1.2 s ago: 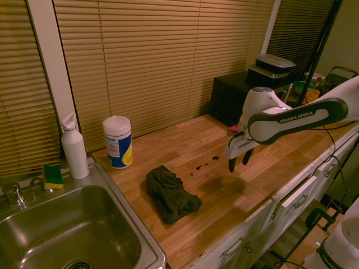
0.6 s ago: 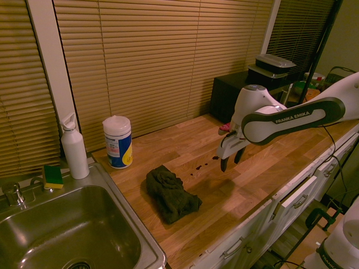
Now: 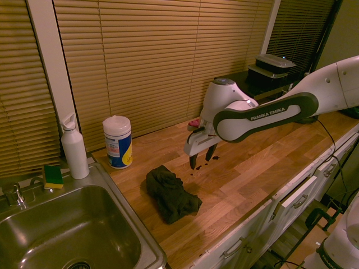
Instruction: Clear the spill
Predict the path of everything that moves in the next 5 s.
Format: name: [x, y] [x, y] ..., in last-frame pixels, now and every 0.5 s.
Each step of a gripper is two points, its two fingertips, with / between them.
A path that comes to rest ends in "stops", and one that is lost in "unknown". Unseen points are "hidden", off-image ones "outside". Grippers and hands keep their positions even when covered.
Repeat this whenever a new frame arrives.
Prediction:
dark green towel: [172, 195] [172, 195] [172, 195] [172, 194] [173, 192] [173, 190] [183, 182] [194, 174] [207, 166] [220, 160] [228, 156]
gripper: [207, 158]/[193, 166] [187, 169]/[172, 178] [179, 181]/[164, 192] [177, 185]/[162, 196] [178, 184]/[164, 194] [174, 184]/[170, 187] [183, 175]/[179, 177] [195, 166]/[191, 168] [210, 160]/[207, 161] [222, 155]/[219, 157] [234, 151]/[231, 152]

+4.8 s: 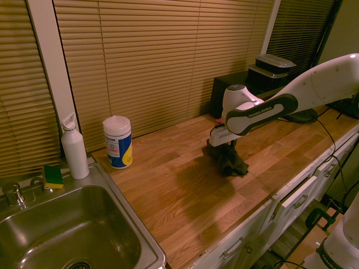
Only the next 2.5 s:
dark green towel: [227, 157] [229, 156] [217, 165] [205, 170] [191, 177] [178, 180]
gripper: [230, 152]/[227, 153] [233, 151]/[230, 153] [220, 158]/[217, 159] [205, 163]/[202, 165] [190, 169]/[186, 171] [176, 174]/[172, 177]

